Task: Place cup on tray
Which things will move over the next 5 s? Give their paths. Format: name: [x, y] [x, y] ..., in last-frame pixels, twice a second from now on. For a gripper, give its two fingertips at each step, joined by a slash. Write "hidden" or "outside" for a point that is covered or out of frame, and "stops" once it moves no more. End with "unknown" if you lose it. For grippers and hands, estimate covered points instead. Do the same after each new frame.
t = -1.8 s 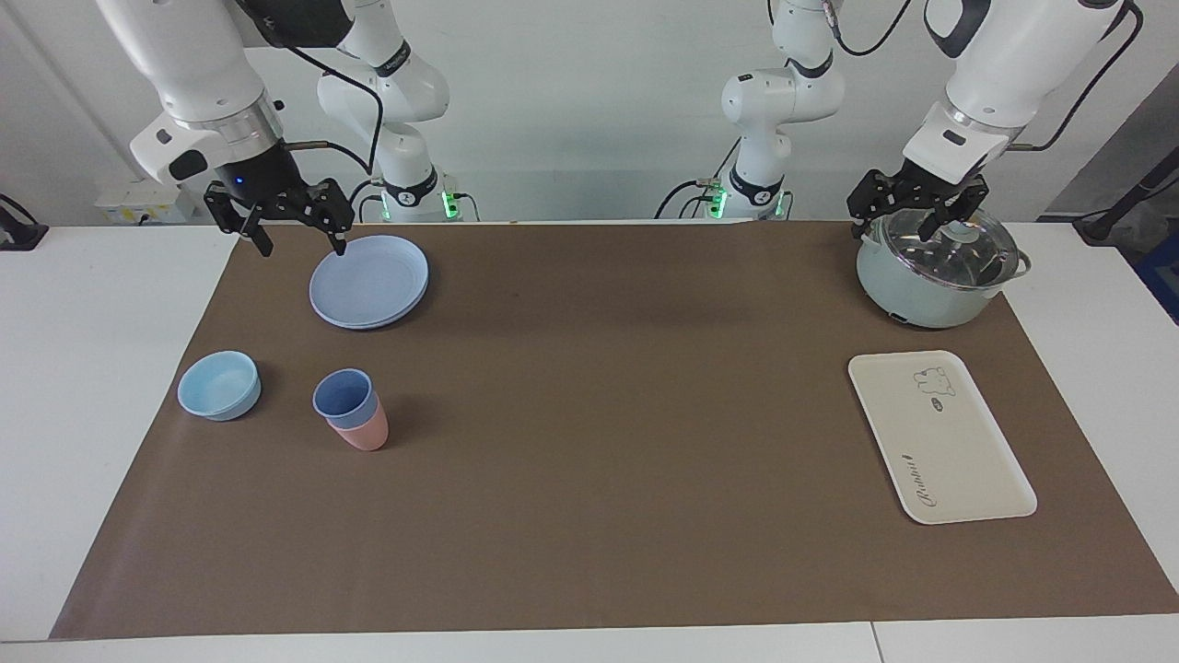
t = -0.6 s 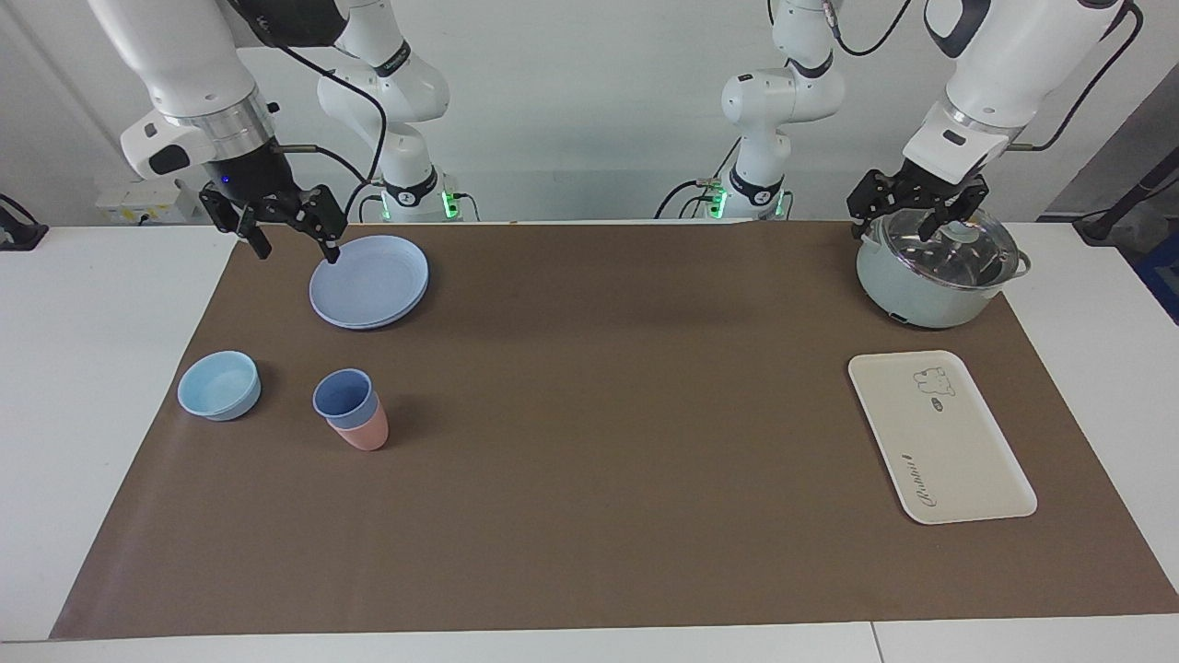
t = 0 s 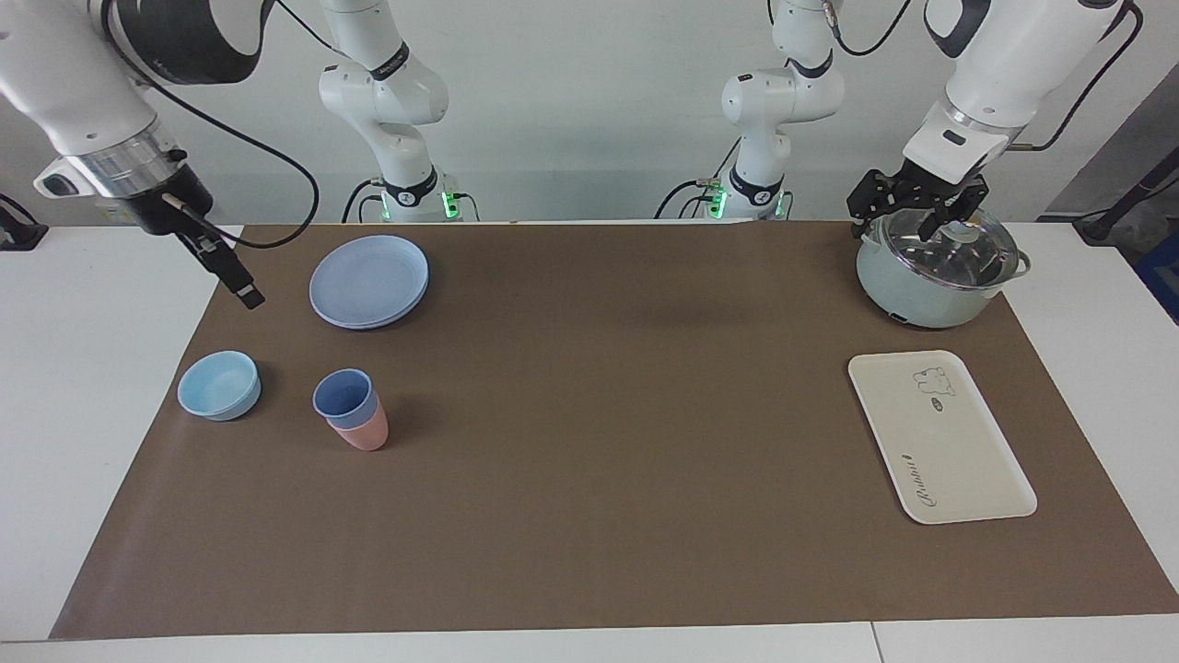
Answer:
blue cup: [350, 405] [350, 405] [350, 405] [350, 405] [350, 405] [350, 405] [350, 405] [351, 406] [361, 403] [374, 395] [396, 382]
pink cup: [357, 420] [357, 420] [357, 420] [357, 420] [357, 420] [357, 420] [357, 420] [359, 421] [364, 419] [376, 414] [397, 405]
robot's left gripper: [860, 234]/[922, 236] [860, 234]/[922, 236] [860, 234]/[922, 236] [860, 234]/[922, 236] [861, 235]/[923, 237] [863, 245]/[926, 247] [862, 248]/[924, 250] [859, 251]/[921, 253] [858, 252]/[919, 253] [858, 253]/[920, 254] [838, 272]/[893, 269]
robot's right gripper: [232, 280]/[254, 304] [236, 332]/[243, 364] [263, 376]/[261, 418] [273, 400]/[265, 448] [316, 402]/[311, 449] [343, 403]/[335, 450] [351, 400]/[342, 448] [363, 405]/[351, 451] [379, 402]/[367, 448] [388, 400]/[378, 442] [404, 391]/[399, 428]

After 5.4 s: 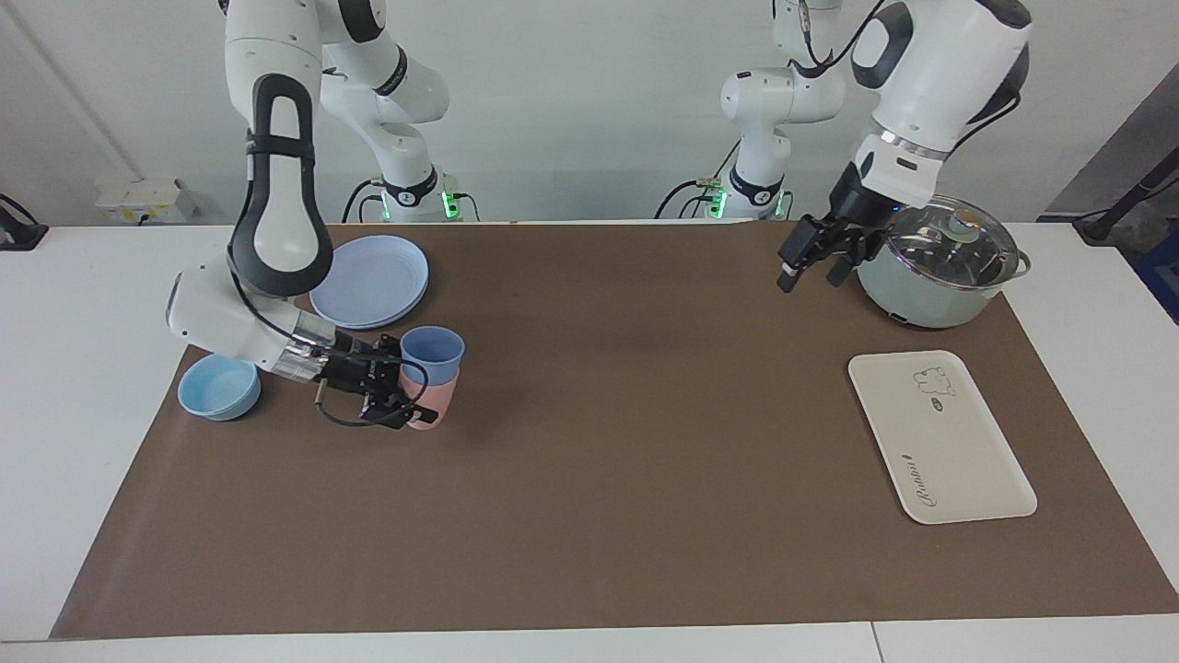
blue cup: [431, 367] [503, 342] [527, 330] [550, 321] [556, 321] [560, 313] [580, 301] [681, 295] [854, 342] [949, 371] [941, 381]
pink cup: [427, 394] [495, 374] [518, 362] [538, 353] [544, 352] [544, 353] [535, 355] [481, 367] [393, 390] [356, 405] [356, 409]
robot's left gripper: [785, 288]/[830, 283] [664, 272]/[707, 270] [603, 265]/[637, 268] [575, 292]/[605, 294] [572, 305]/[592, 306] [581, 314]/[583, 314] [602, 285]/[604, 284] [686, 279]/[688, 278] [894, 324]/[896, 323] [989, 357]/[991, 356] [966, 371]/[967, 370]
robot's right gripper: [440, 381]/[437, 417] [508, 359]/[507, 396] [538, 340]/[539, 378] [546, 339]/[543, 378] [554, 339]/[550, 377] [552, 341]/[548, 379] [548, 343]/[543, 381] [498, 358]/[488, 398] [412, 381]/[398, 422] [376, 395]/[362, 436] [380, 398]/[369, 437]

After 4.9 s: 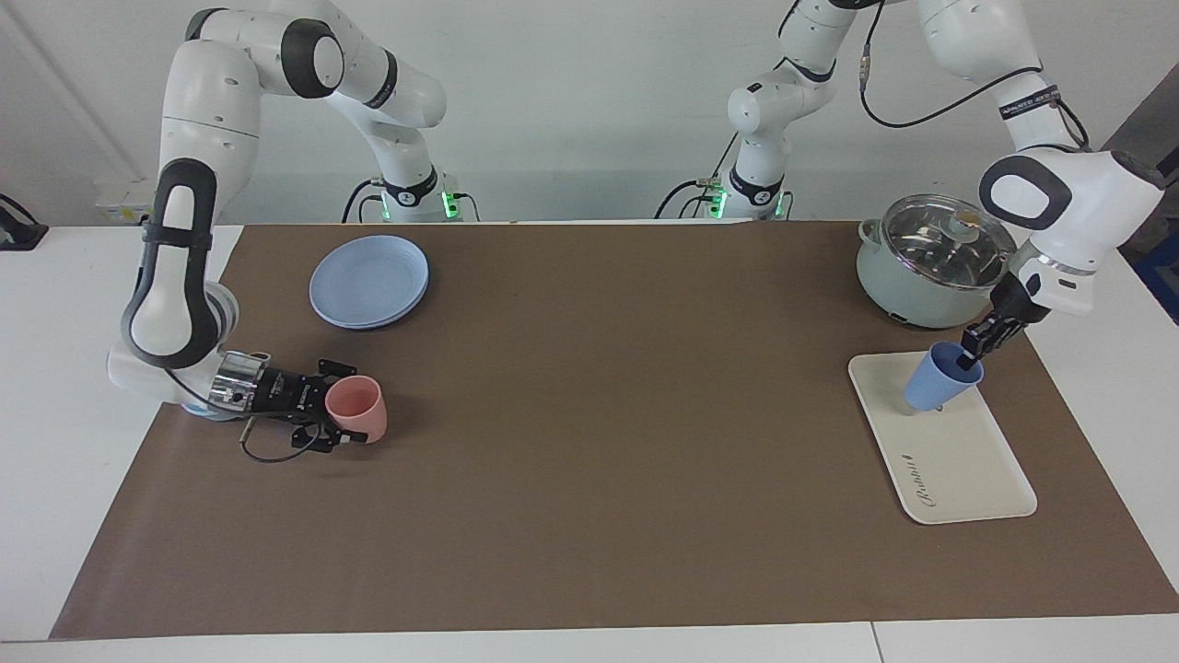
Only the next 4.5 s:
robot's left gripper: [968, 367]/[969, 367] [955, 383]/[970, 378] [954, 360]/[999, 356] [846, 324]/[901, 329] [801, 291]/[859, 297] [844, 252]/[907, 256] [860, 253]/[921, 255] [860, 250]/[921, 252] stops
robot's right gripper: [380, 398]/[369, 437] [375, 399]/[363, 439] [358, 400]/[344, 444] [317, 406]/[298, 451] [265, 389]/[267, 428] [251, 363]/[280, 394] [280, 326]/[330, 344] [305, 271]/[368, 276] [285, 254]/[353, 256] [278, 251]/[347, 253]

